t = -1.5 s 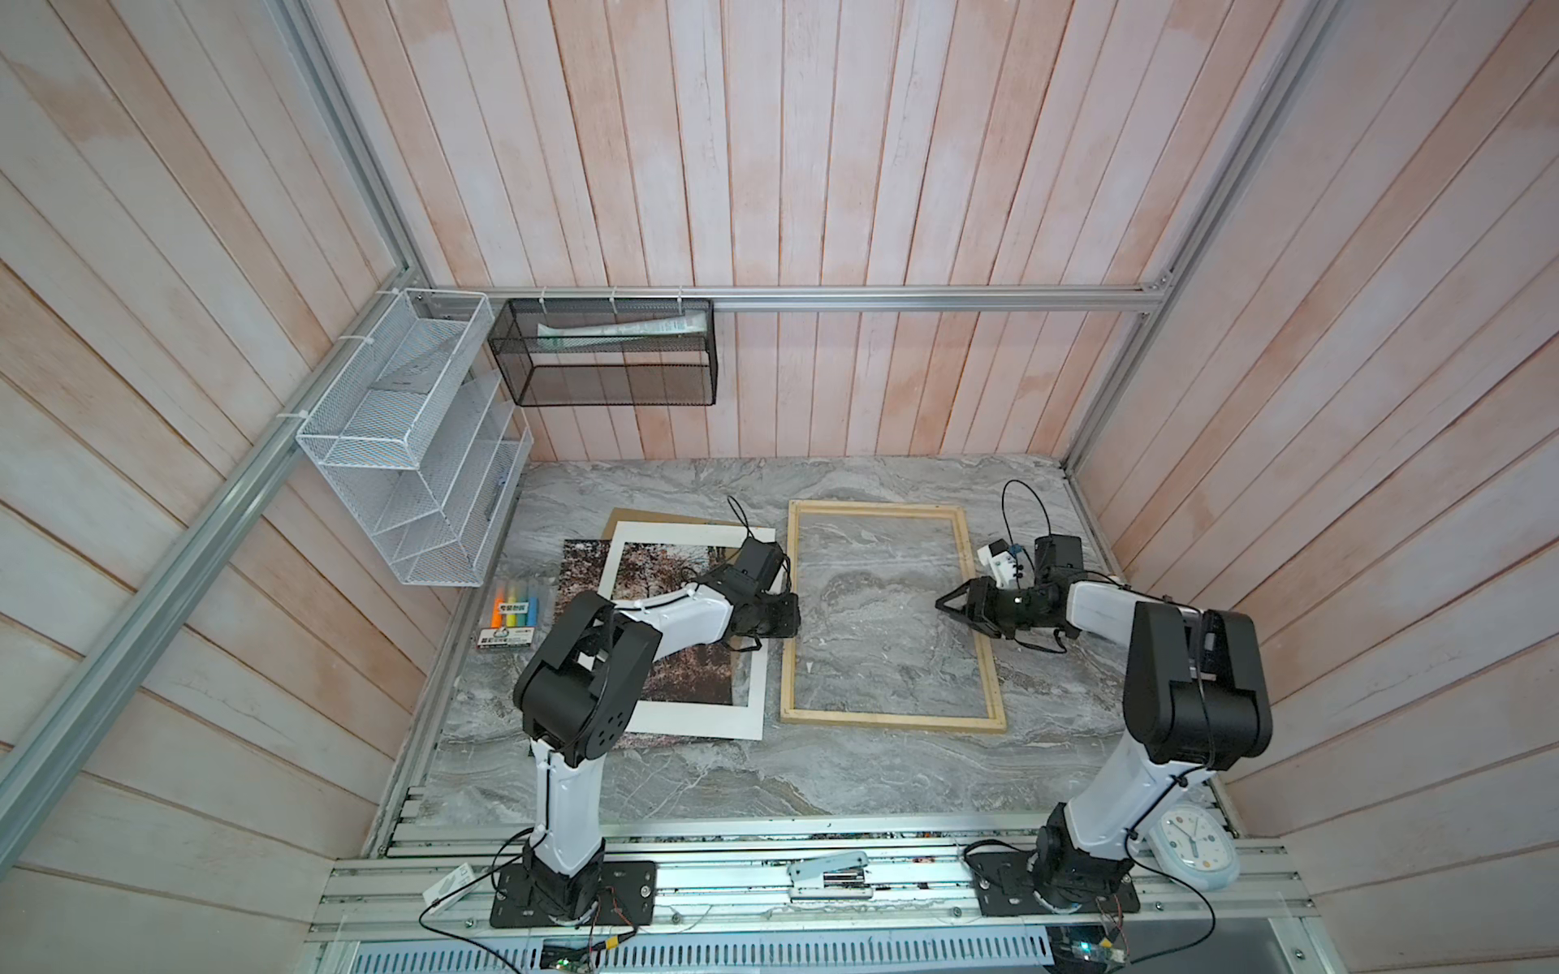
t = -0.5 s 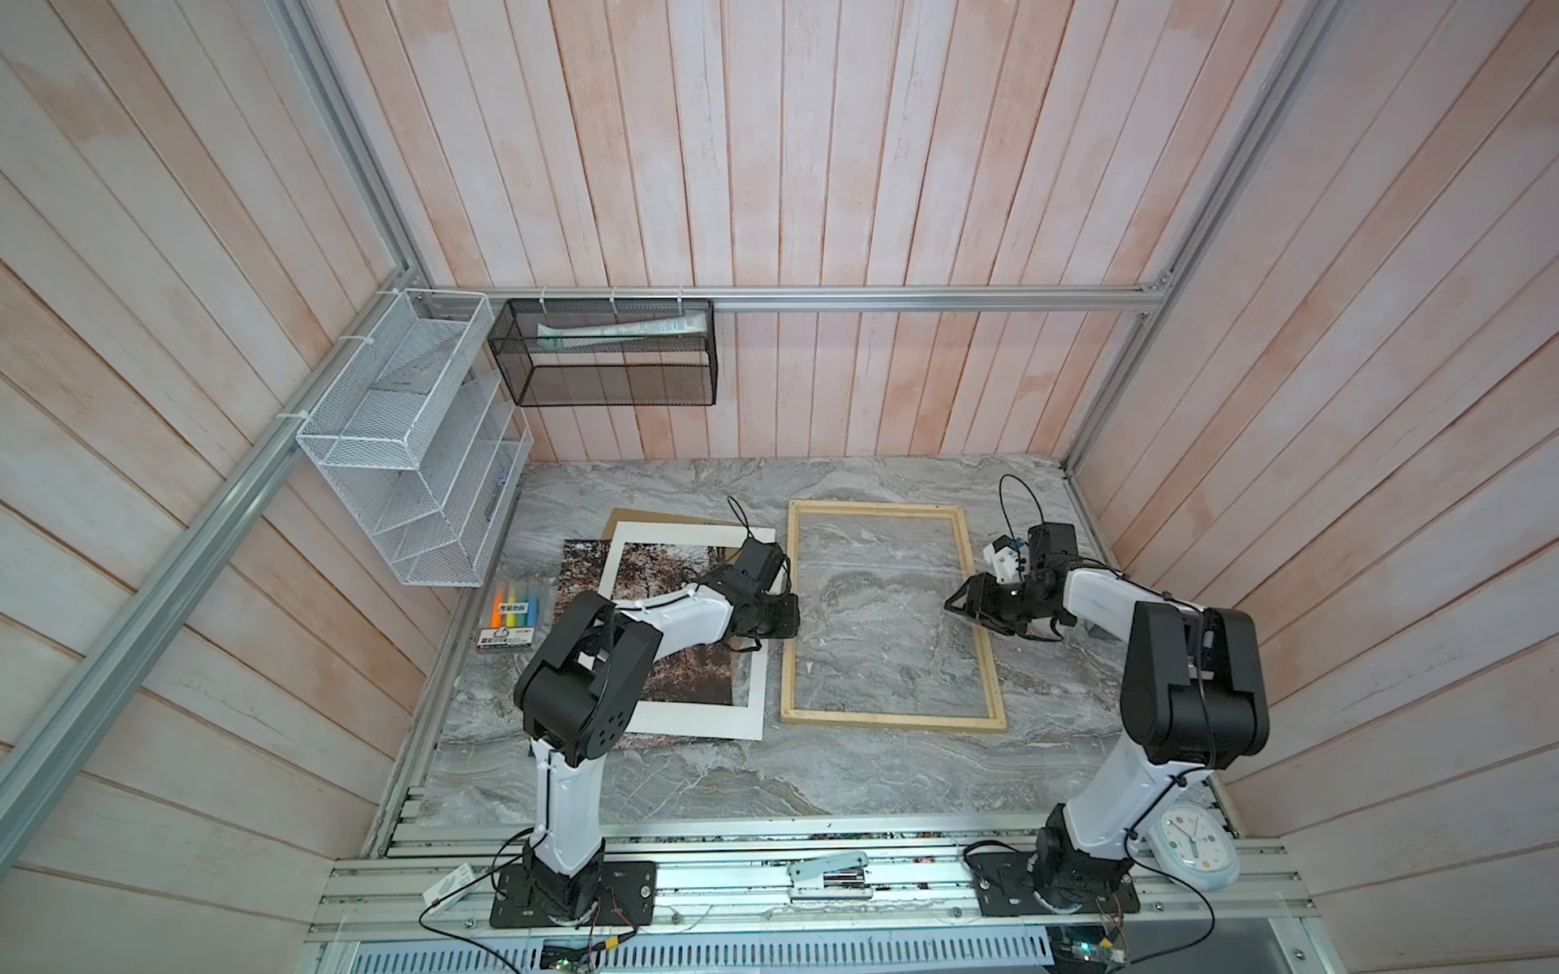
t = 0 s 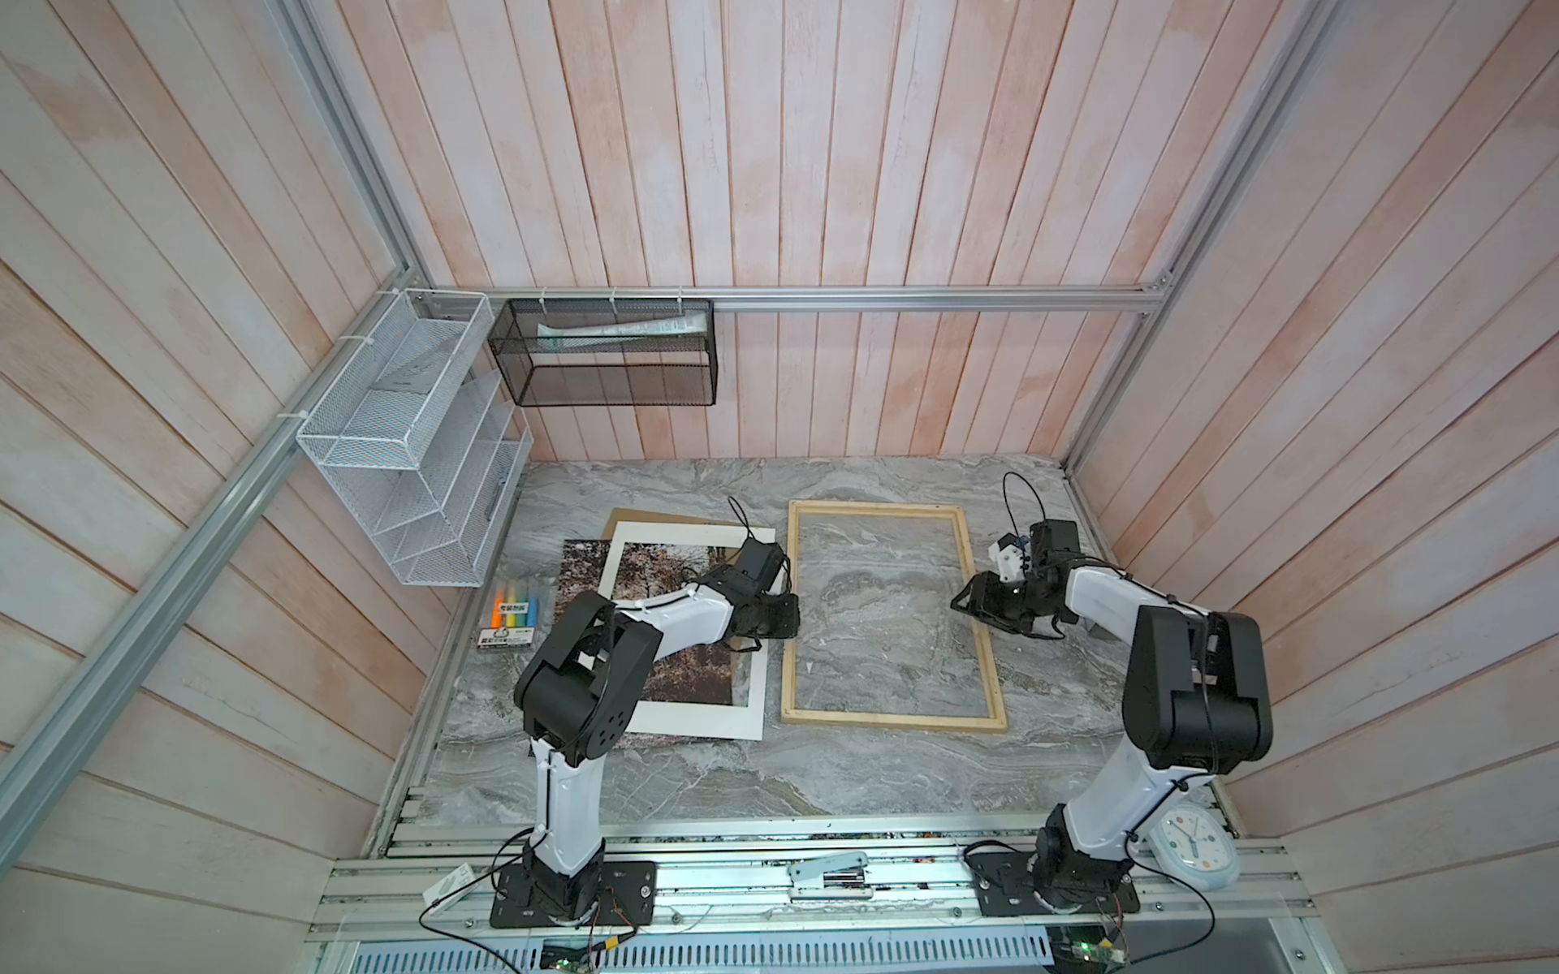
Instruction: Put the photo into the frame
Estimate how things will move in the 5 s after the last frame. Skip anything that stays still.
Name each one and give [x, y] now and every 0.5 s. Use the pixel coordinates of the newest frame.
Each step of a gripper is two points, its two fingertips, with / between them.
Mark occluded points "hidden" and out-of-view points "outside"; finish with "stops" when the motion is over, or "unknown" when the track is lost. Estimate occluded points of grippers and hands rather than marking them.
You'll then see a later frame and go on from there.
robot's left gripper: [786, 623]/[800, 622] [786, 623]/[800, 623] [783, 624]/[803, 624] [792, 630]/[813, 629] [796, 626]/[822, 625] [775, 615]/[810, 613] [744, 618]/[783, 614] [715, 628]/[757, 622] [695, 637]/[738, 628] [688, 641]/[731, 632] [671, 678]/[714, 664]
robot's right gripper: [953, 605]/[975, 616] [958, 601]/[981, 612] [977, 592]/[999, 603] [987, 598]/[1006, 609] [989, 596]/[1007, 607] [985, 595]/[1002, 606] [979, 595]/[995, 606] [929, 581]/[946, 590] [827, 600]/[846, 603] [771, 632]/[790, 631] [762, 696]/[783, 699]

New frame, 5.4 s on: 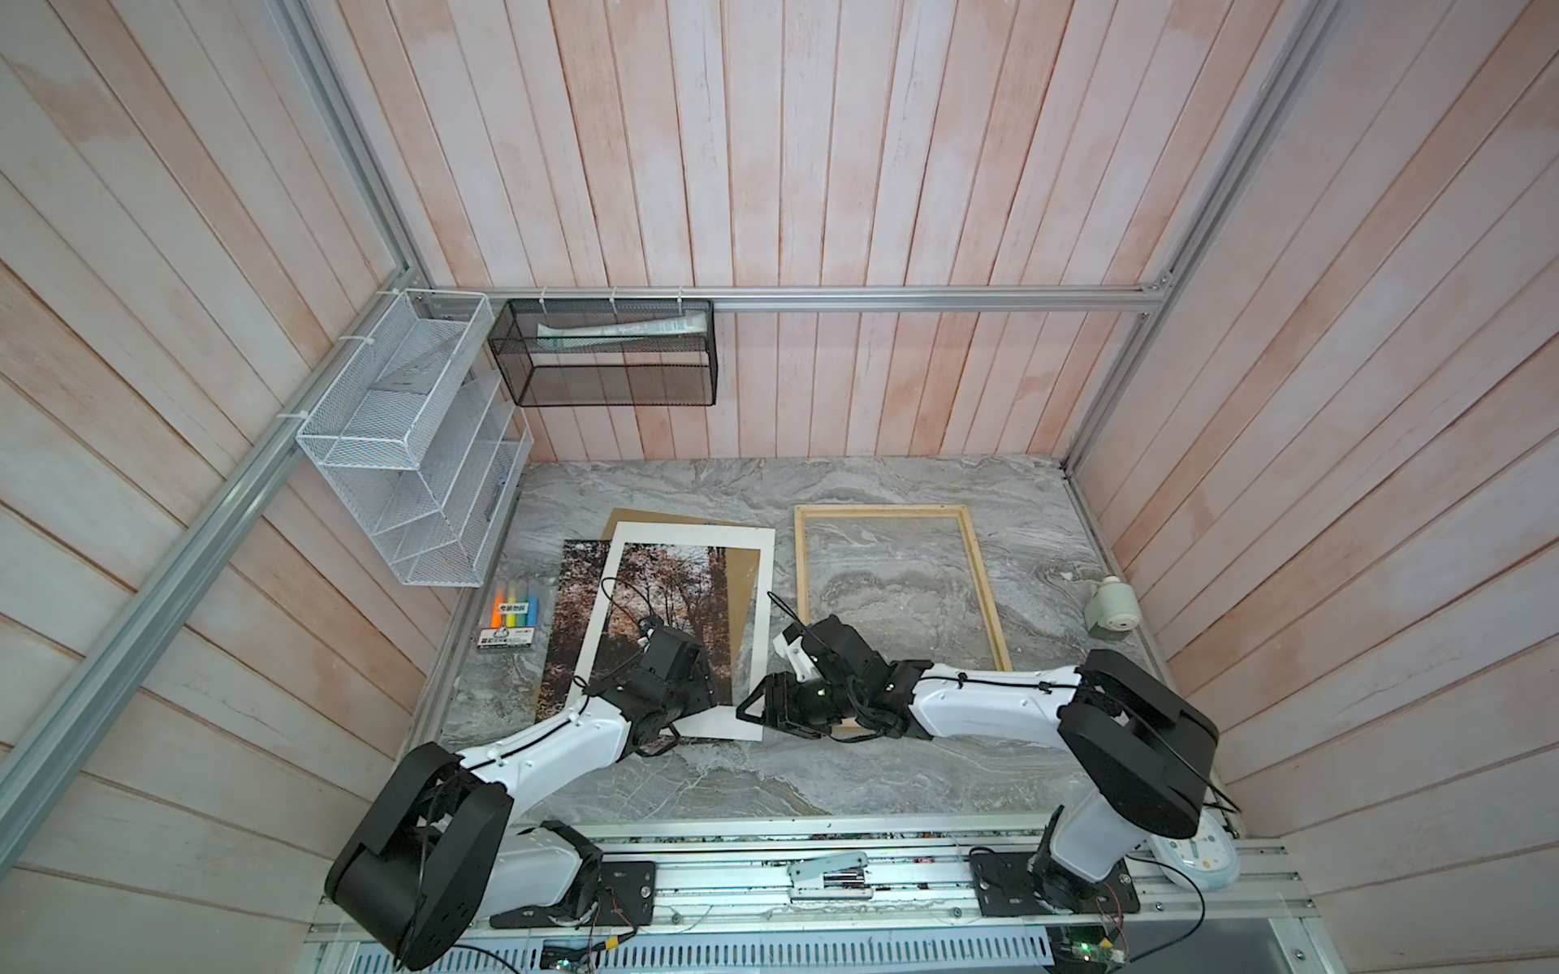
white mat border: [680, 626] [680, 626] [679, 626] [677, 626] [677, 623] [677, 623] [675, 623] [676, 621] [702, 617] [756, 613] [809, 608]
robot's left gripper: [668, 695]/[710, 680] [668, 695]/[710, 680] [666, 695]/[708, 680] [668, 700]/[710, 685] [672, 699]/[711, 685] [673, 698]/[712, 685] [677, 690]/[716, 677] [663, 646]/[704, 633] [637, 640]/[679, 625] [645, 643]/[687, 629] [665, 645]/[704, 632]
robot's right gripper: [739, 712]/[765, 721] [747, 716]/[771, 732] [743, 717]/[766, 734] [738, 712]/[759, 730] [738, 709]/[757, 723] [738, 697]/[751, 707] [741, 699]/[747, 703] [742, 697]/[743, 697] [766, 660]/[767, 660] [824, 642]/[825, 642] [892, 644]/[894, 644]

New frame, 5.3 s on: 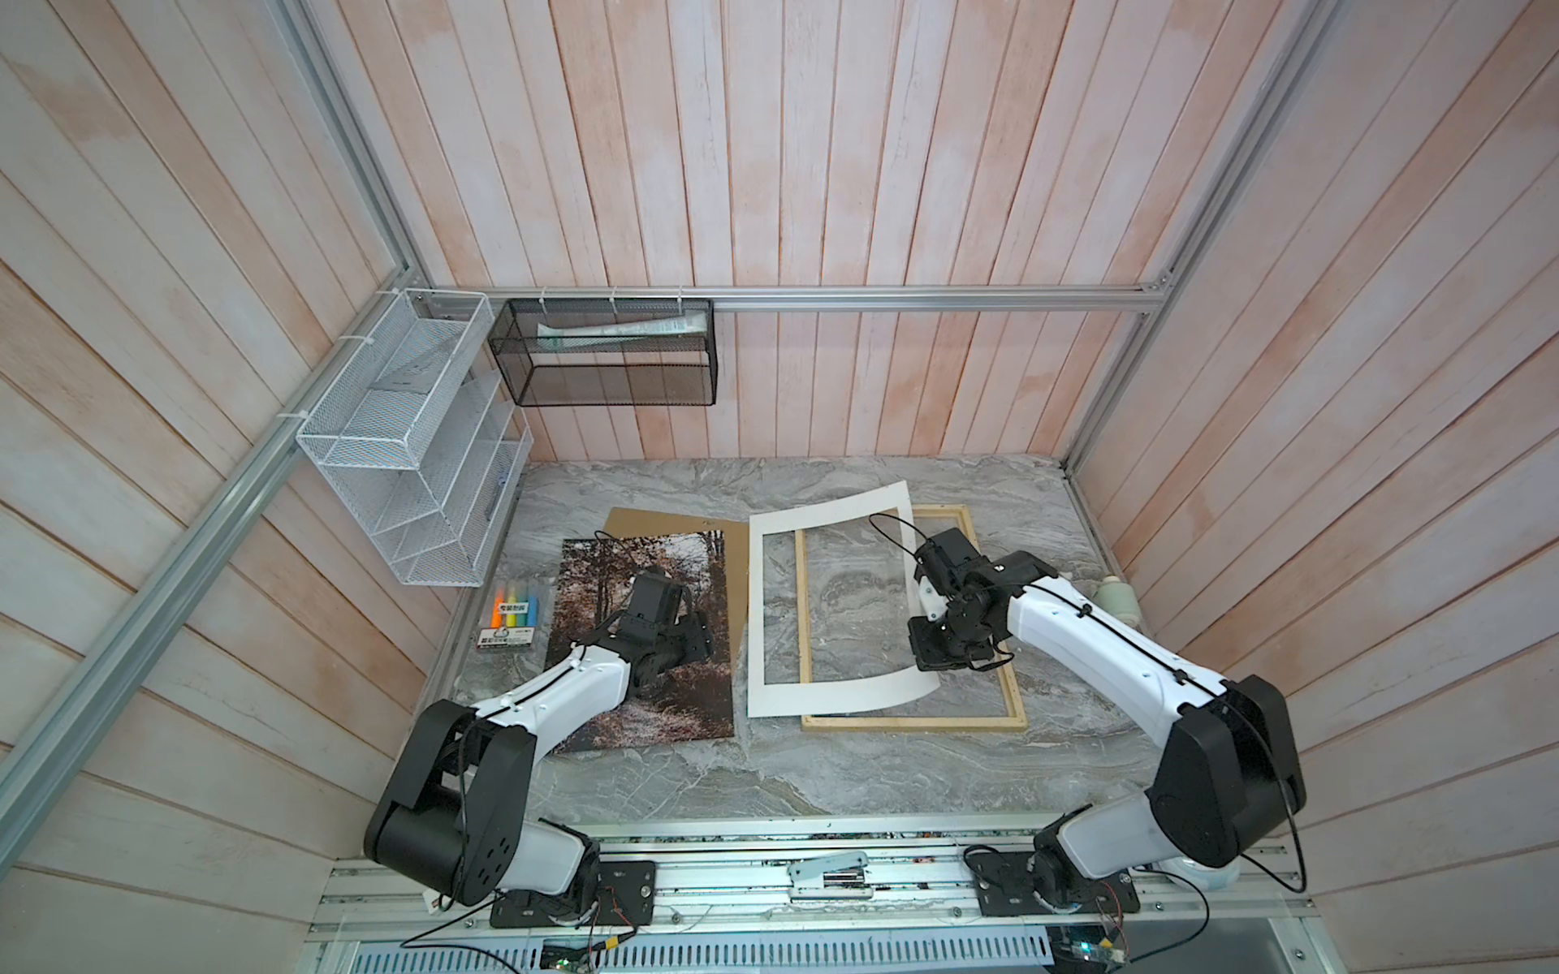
white mat border: [838, 606] [863, 605] [872, 607] [872, 609] [874, 609] [875, 609] [879, 608] [889, 609] stops
robot's left gripper: [674, 643]/[713, 631] [716, 640]/[754, 632] [760, 647]/[798, 644] [784, 641]/[815, 638] [786, 639]/[818, 636] [788, 645]/[817, 642] [804, 634]/[825, 632] stops
robot's right gripper: [927, 663]/[929, 662] [957, 665]/[961, 665] [968, 667]/[972, 667] [966, 672]/[970, 672] [965, 673]/[970, 672] [965, 672]/[969, 672] [969, 668]/[973, 668] [972, 661]/[992, 661] [979, 656]/[1012, 656] [984, 648]/[1019, 649] [990, 630]/[1021, 637]

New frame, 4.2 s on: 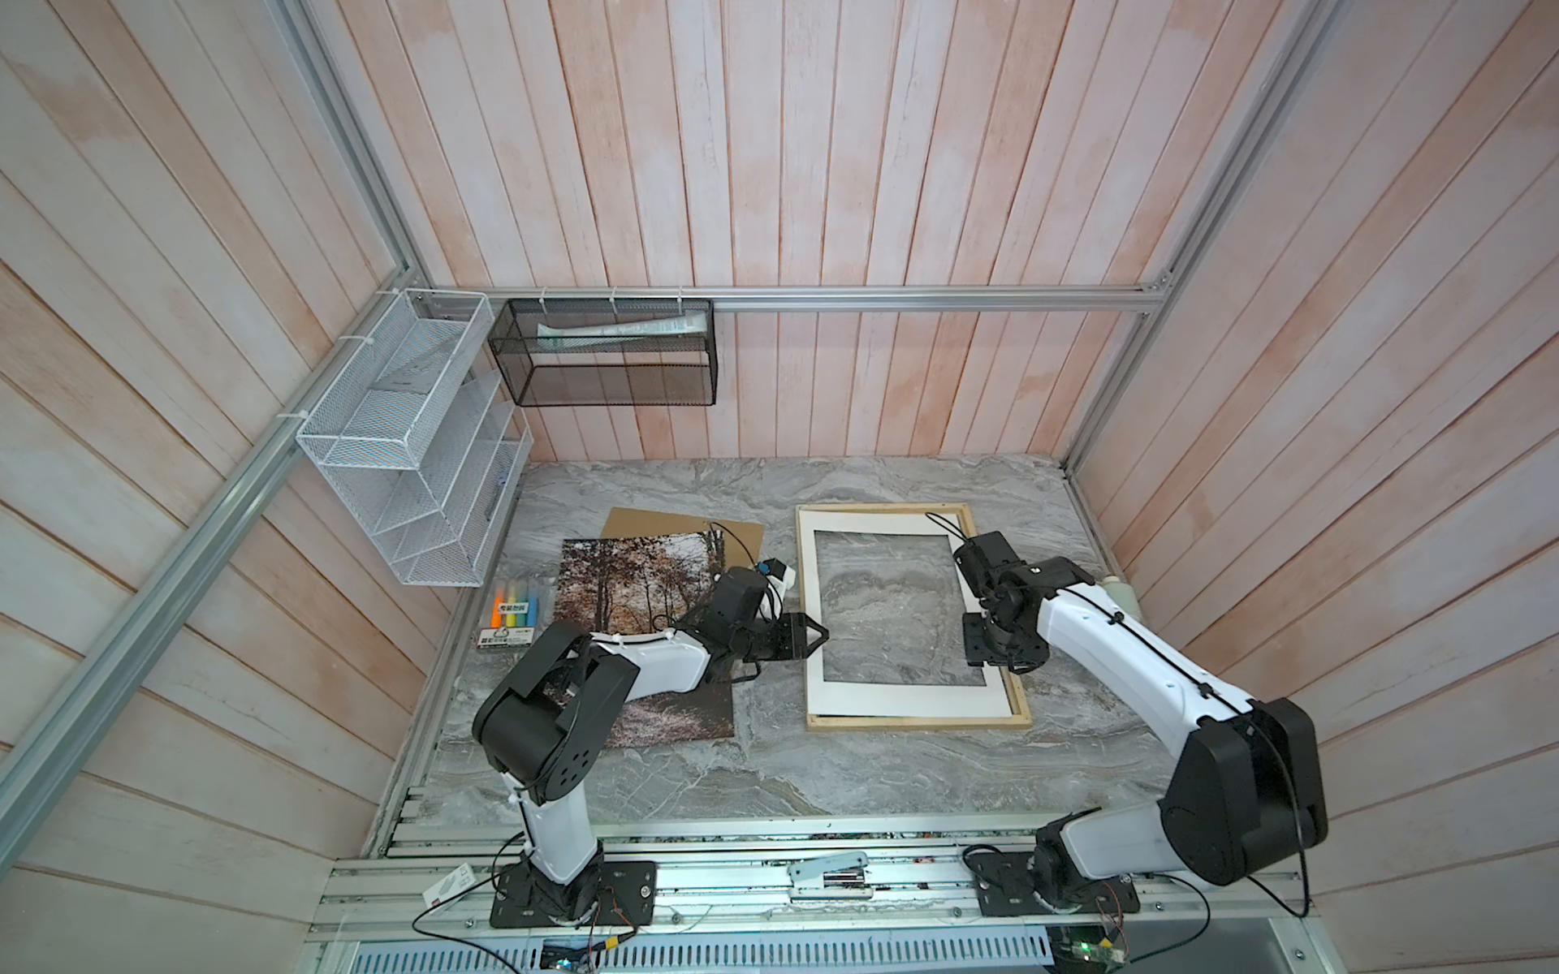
robot's right gripper: [981, 655]/[1017, 655] [989, 634]/[1024, 638] [975, 635]/[1004, 643] [953, 643]/[976, 651] [953, 654]/[976, 662] [960, 653]/[984, 661] [964, 653]/[988, 661] [981, 651]/[1009, 662] [984, 691]/[1010, 707] [980, 686]/[1005, 702] [986, 660]/[1011, 676]

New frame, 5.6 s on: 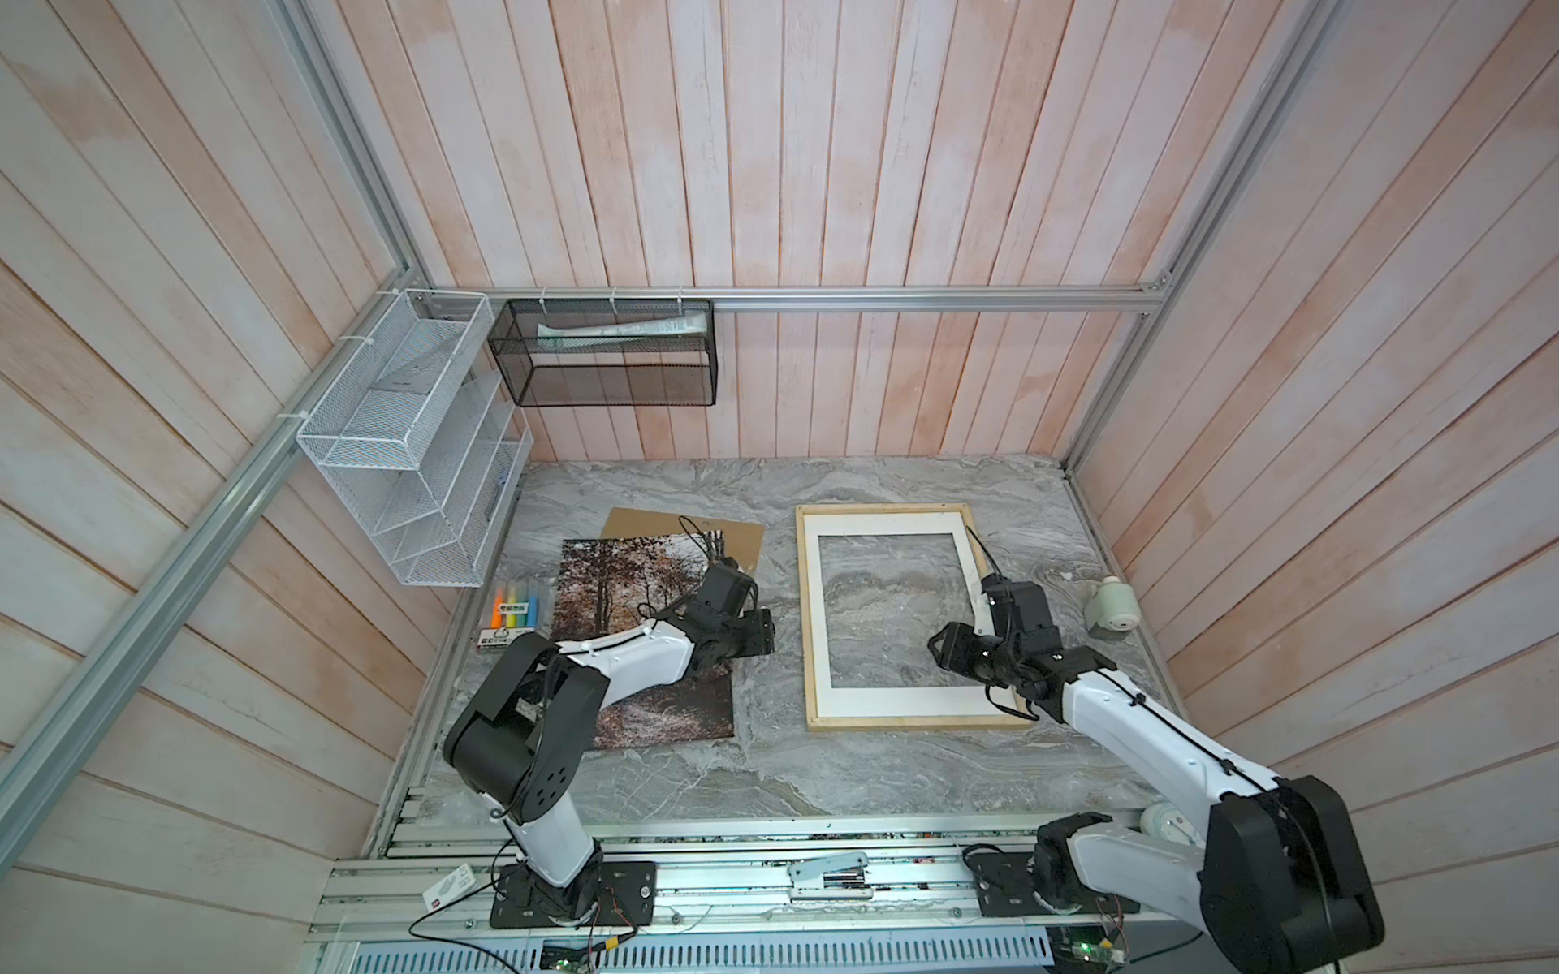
autumn forest photo: [638, 638] [638, 638] [638, 638] [638, 638] [639, 637] [640, 635] [641, 633] [639, 633] [644, 623] [654, 610] [662, 608]
robot's left gripper: [734, 635]/[772, 630] [654, 659]/[695, 645] [650, 665]/[687, 652] [659, 661]/[695, 647] [669, 656]/[704, 642] [673, 654]/[707, 640] [674, 653]/[708, 640] [673, 653]/[707, 640] [677, 642]/[712, 629] [685, 579]/[726, 569] [703, 542]/[744, 539]
robot's right gripper: [930, 642]/[953, 651] [787, 656]/[807, 658] [734, 689]/[752, 692] [726, 697]/[743, 702] [714, 697]/[729, 704] [706, 690]/[719, 697] [706, 690]/[717, 698] [714, 693]/[717, 695] [718, 679]/[718, 679] [723, 665]/[723, 665] [729, 668]/[729, 668]

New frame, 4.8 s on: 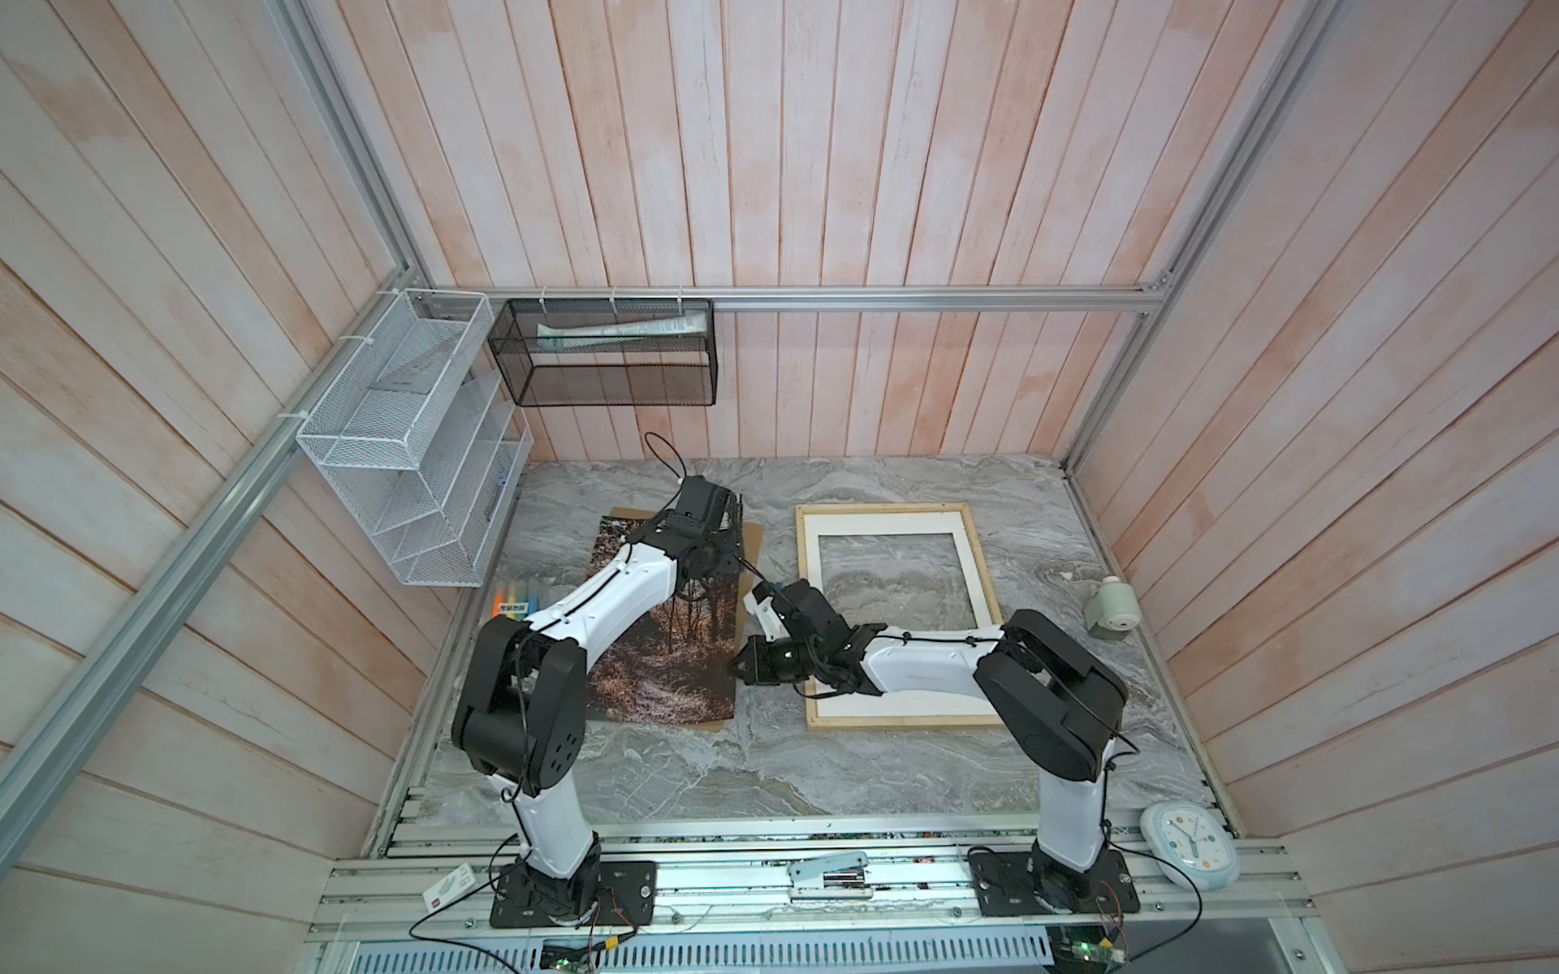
autumn forest photo: [660, 609] [665, 606] [667, 604] [668, 604] [669, 604] [670, 604] [675, 604] [692, 603] [734, 579] [806, 513] [802, 536]
robot's left gripper: [696, 556]/[737, 551] [715, 524]/[756, 521] [714, 536]/[744, 536] [717, 536]/[737, 535] [727, 535]/[731, 535] [730, 535]/[730, 535] [734, 536]/[734, 536] [763, 530]/[764, 530] [817, 513]/[818, 513] [849, 429]/[849, 429] [732, 474]/[732, 474]
robot's right gripper: [728, 668]/[728, 668] [728, 662]/[729, 662] [731, 658]/[731, 658] [733, 659]/[733, 659] [734, 660]/[734, 660] [730, 656]/[738, 655] [768, 619]/[785, 616] [852, 598]/[870, 599] [883, 604]/[900, 607] [895, 596]/[911, 599] [895, 598]/[912, 602]

